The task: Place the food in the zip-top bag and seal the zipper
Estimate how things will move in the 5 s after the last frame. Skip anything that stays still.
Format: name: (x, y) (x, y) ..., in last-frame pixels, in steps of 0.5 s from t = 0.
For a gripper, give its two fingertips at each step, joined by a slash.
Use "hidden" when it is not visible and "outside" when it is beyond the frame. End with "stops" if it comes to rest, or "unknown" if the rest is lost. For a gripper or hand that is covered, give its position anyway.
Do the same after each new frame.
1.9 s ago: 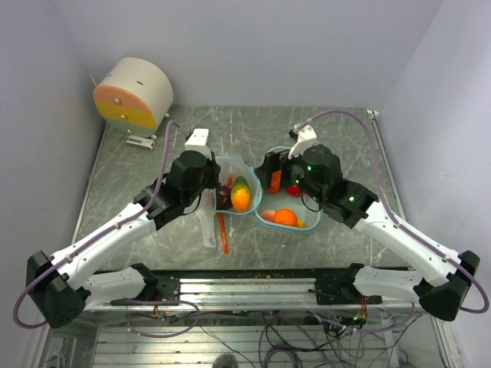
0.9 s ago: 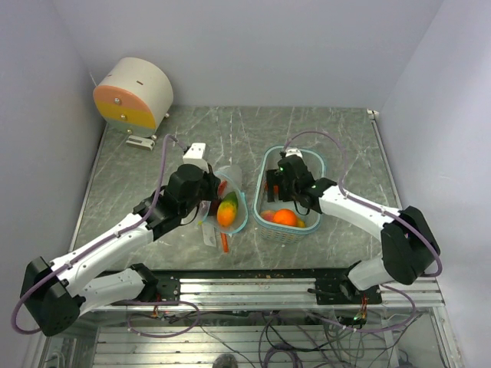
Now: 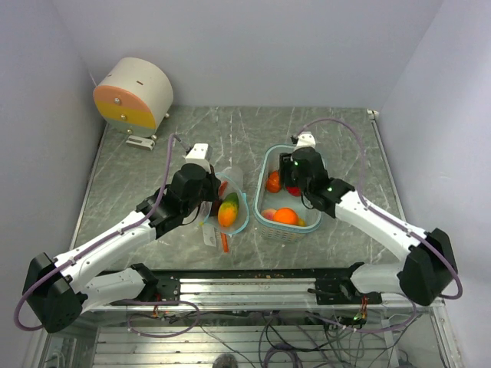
light blue basket: (290, 194) (291, 191) (291, 190) (291, 190) (291, 190) (292, 186) (293, 185) (293, 186) (293, 186) (290, 195) (286, 204)
small orange pumpkin: (275, 182) (274, 181) (274, 182) (274, 183) (274, 184) (274, 181) (275, 182) (275, 183) (275, 185) (272, 196) (270, 207)
round orange: (285, 218) (288, 213) (288, 211) (287, 212) (287, 212) (287, 209) (286, 209) (287, 210) (288, 210) (282, 219) (277, 228)
pink peach: (269, 216) (270, 213) (271, 212) (271, 212) (271, 212) (272, 207) (274, 205) (274, 206) (274, 206) (268, 215) (262, 224)
small yellow fruit: (299, 222) (299, 219) (299, 218) (299, 218) (299, 218) (301, 213) (303, 212) (303, 213) (303, 213) (298, 223) (293, 235)
robot's right gripper: (280, 171)/(292, 170) (284, 187)/(305, 185) (291, 196)/(296, 196) (289, 167)/(290, 167) (289, 178)/(304, 178) (289, 184)/(304, 185) (290, 188)/(294, 188) (291, 174)/(295, 174) (276, 171)/(295, 169) (274, 203)/(294, 201) (265, 214)/(287, 209)

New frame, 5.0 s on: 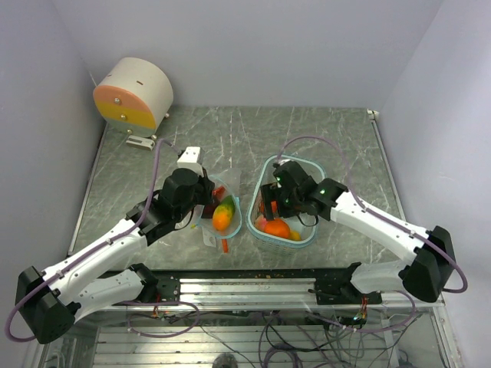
small orange pumpkin: (270, 207) (270, 207) (271, 208) (271, 206) (271, 204) (274, 203) (277, 202) (284, 199) (290, 198) (290, 195) (290, 187)
red apple: hidden hidden (295, 210) (295, 211) (296, 212) (297, 212) (298, 213) (299, 220) (304, 217) (304, 216) (298, 220)
robot's left gripper: (212, 182)/(213, 182) (211, 184)/(212, 184) (210, 185)/(211, 185) (210, 185)/(211, 185) (208, 183)/(208, 184) stops
robot's right gripper: (265, 213)/(287, 209) (278, 184)/(299, 186) (288, 189)/(296, 190) (285, 184)/(302, 185) (287, 197)/(303, 197) (289, 194)/(298, 194) (285, 203)/(306, 202) (289, 216)/(301, 214) (291, 184)/(301, 184) (282, 198)/(302, 197) (284, 198)/(298, 198)

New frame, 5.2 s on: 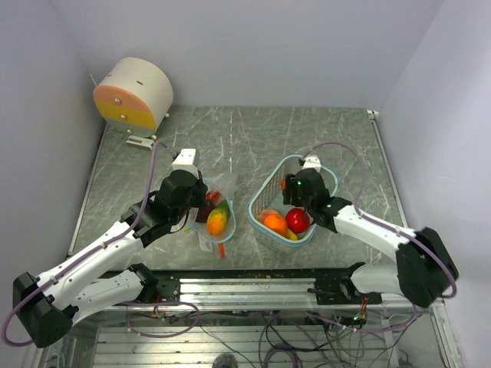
clear bag with blue zipper: (213, 207) (218, 205) (227, 195) (230, 191) (230, 186) (229, 189) stops
small orange pumpkin: (292, 185) (282, 173) (259, 186) (233, 197) (232, 177) (221, 189) (214, 198) stops
orange-green mango: (218, 219) (221, 215) (230, 208) (233, 206) (236, 199) (234, 204) (233, 207) (229, 207) (229, 207) hidden hidden
dark purple fruit: (204, 212) (209, 210) (218, 203) (220, 200) (222, 196) (223, 196) (223, 196) (223, 195) hidden hidden hidden
watermelon slice: (213, 198) (216, 194) (227, 190) (231, 188) hidden hidden (232, 189) (228, 190) (227, 192) hidden hidden
robot's left gripper: (205, 185)/(205, 185) (208, 185)/(209, 185) (219, 167)/(219, 167) (222, 164)/(222, 164) (221, 164)/(221, 164) (222, 165)/(223, 165) (223, 166)/(224, 166) stops
robot's right gripper: (286, 191)/(301, 191) (282, 182)/(297, 179) (257, 201)/(265, 191) (234, 213)/(240, 201) (229, 185)/(243, 176) (225, 192)/(246, 176) (236, 200)/(251, 186) (218, 228)/(225, 214) (214, 218)/(220, 209) (213, 214)/(214, 212) (217, 211)/(217, 211)

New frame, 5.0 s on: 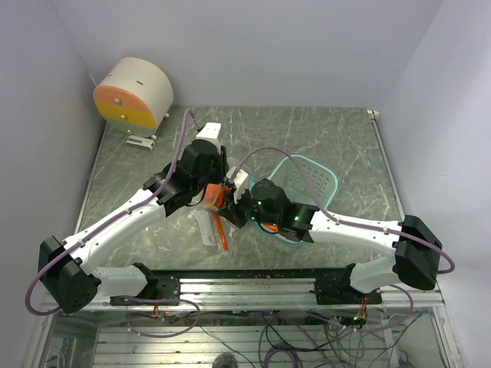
clear bag with blue zipper: (229, 190) (239, 186) (236, 183) (236, 185) (234, 187) (231, 191) (231, 191) (232, 192) (222, 205) (219, 209) (218, 210)
clear bag with orange zipper: (191, 226) (189, 228) (189, 228) (189, 228) (188, 230) (187, 231) (186, 232) (186, 232) (186, 231) (183, 231) (180, 231)
small orange pumpkin: (214, 195) (222, 197) (220, 200) (220, 204) (219, 206) (218, 209) (218, 209) (221, 210) (217, 207) (214, 210) (213, 211)
orange-green mango: hidden (239, 184) (237, 179) (234, 182) (233, 184) (232, 187) (232, 187) (235, 189) (236, 194) (233, 197) (233, 201)
dark purple fruit: hidden hidden (232, 196) (230, 200) (229, 202) (228, 205) (228, 205) (230, 208) (225, 215) (222, 219) (220, 220)
watermelon slice: hidden hidden hidden (224, 209) (223, 211) (220, 215) (219, 215) (219, 216) (210, 231) (207, 233) (205, 234)
robot's left gripper: (218, 164)/(229, 166) (183, 158)/(212, 166) (188, 178)/(210, 194) (198, 179)/(217, 196) (203, 181)/(219, 193) (211, 186)/(217, 190) (215, 183)/(221, 188) (227, 190)/(228, 190) (216, 191)/(216, 191) (212, 197)/(212, 197) (212, 198)/(212, 198)
robot's right gripper: (218, 210)/(218, 210) (226, 192)/(226, 192) (228, 182)/(228, 182) (226, 187)/(226, 187) (226, 188)/(226, 188) (226, 189)/(226, 189) (226, 189)/(226, 189) (228, 190)/(228, 190) (235, 183)/(242, 165) (221, 198)/(217, 179) (213, 197)/(209, 186)

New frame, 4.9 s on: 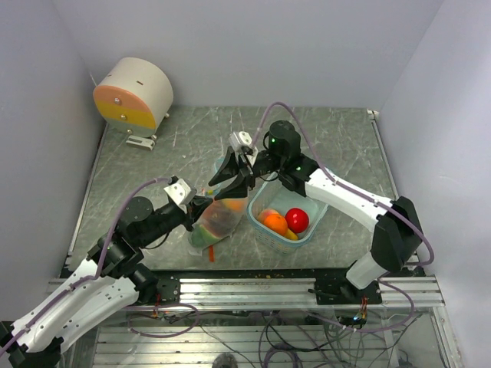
clear bag with blue zipper: (218, 210) (218, 210) (218, 210) (215, 210) (212, 211) (204, 206) (199, 200) (186, 195) (198, 171) (192, 150) (188, 147)
clear bag with orange zipper: (180, 231) (180, 231) (180, 231) (175, 228) (171, 226) (169, 225) (169, 225) (169, 223) (164, 223) stops
small orange pumpkin: (213, 211) (213, 211) (213, 211) (210, 212) (207, 206) (206, 205) (202, 201) (180, 199) (199, 177) (189, 159) (187, 158)
orange-green mango: (233, 201) (233, 201) (233, 201) (231, 200) (230, 204) (224, 202) (218, 195) (199, 188) (215, 160) (197, 140) (195, 139)
dark purple fruit: (220, 220) (220, 220) (220, 220) (217, 221) (212, 219) (206, 217) (201, 212) (185, 208) (205, 181) (194, 161) (193, 159)
watermelon slice: (205, 234) (205, 234) (205, 234) (200, 232) (193, 229) (186, 226) (182, 223) (169, 220) (194, 197) (187, 176) (186, 172)
robot's left gripper: (212, 198)/(212, 198) (212, 198)/(212, 198) (211, 198)/(211, 198) (205, 197)/(205, 197) (195, 193)/(196, 193) (177, 185)/(178, 185) (163, 180)/(164, 180) (163, 174)/(163, 174) (182, 147)/(183, 147) (161, 126)/(172, 124) (166, 132)/(193, 133)
robot's right gripper: (214, 197)/(209, 186) (210, 193)/(206, 185) (207, 193)/(207, 192) (209, 193)/(209, 193) (211, 191)/(211, 191) (221, 178)/(221, 178) (239, 170)/(239, 170) (246, 171)/(248, 160) (250, 156)/(262, 138) (252, 168)/(265, 155) (253, 168)/(267, 156)

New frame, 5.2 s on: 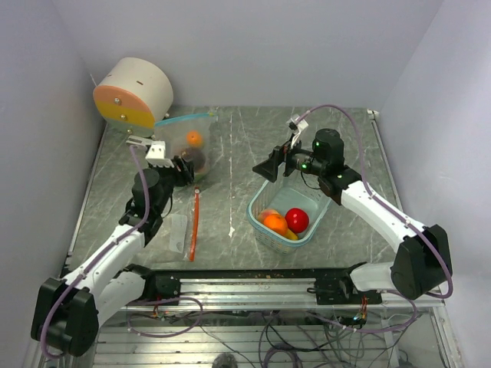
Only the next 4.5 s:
clear bag with orange zipper: (163, 222) (163, 222) (163, 222) (174, 219) (186, 213) (194, 198) (201, 186) (206, 182) (214, 173) (218, 166)
robot's left gripper: (177, 159)/(195, 159) (189, 193)/(214, 193) (177, 213)/(202, 208) (192, 214)/(193, 214) (207, 194)/(207, 194) (210, 180)/(211, 180) (208, 175)/(209, 175) (209, 175)/(209, 175) (190, 161)/(211, 160) (215, 164)/(240, 167)
robot's right gripper: (254, 167)/(268, 155) (254, 169)/(269, 157) (255, 175)/(268, 164) (257, 178)/(271, 166) (258, 179)/(270, 165) (233, 190)/(242, 175) (218, 182)/(227, 174) (215, 176)/(215, 176) (239, 167)/(239, 167) (230, 157)/(230, 157)

